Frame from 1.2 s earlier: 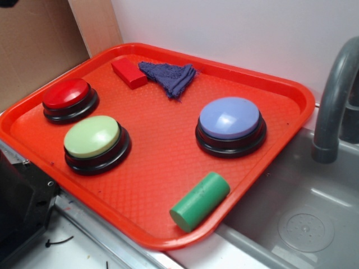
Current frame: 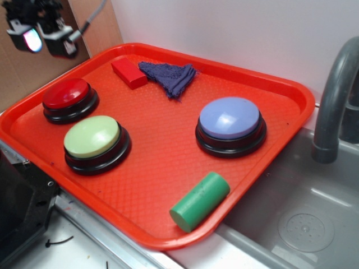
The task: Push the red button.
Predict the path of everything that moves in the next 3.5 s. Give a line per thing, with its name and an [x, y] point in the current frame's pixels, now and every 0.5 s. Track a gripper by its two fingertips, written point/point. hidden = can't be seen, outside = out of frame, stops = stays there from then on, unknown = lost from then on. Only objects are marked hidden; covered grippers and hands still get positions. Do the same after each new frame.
robot's right gripper: [34, 50]/[64, 54] [47, 88]/[73, 98] [48, 88]/[75, 99] [25, 47]/[55, 56] [19, 35]/[50, 43] [19, 32]/[50, 39] stops

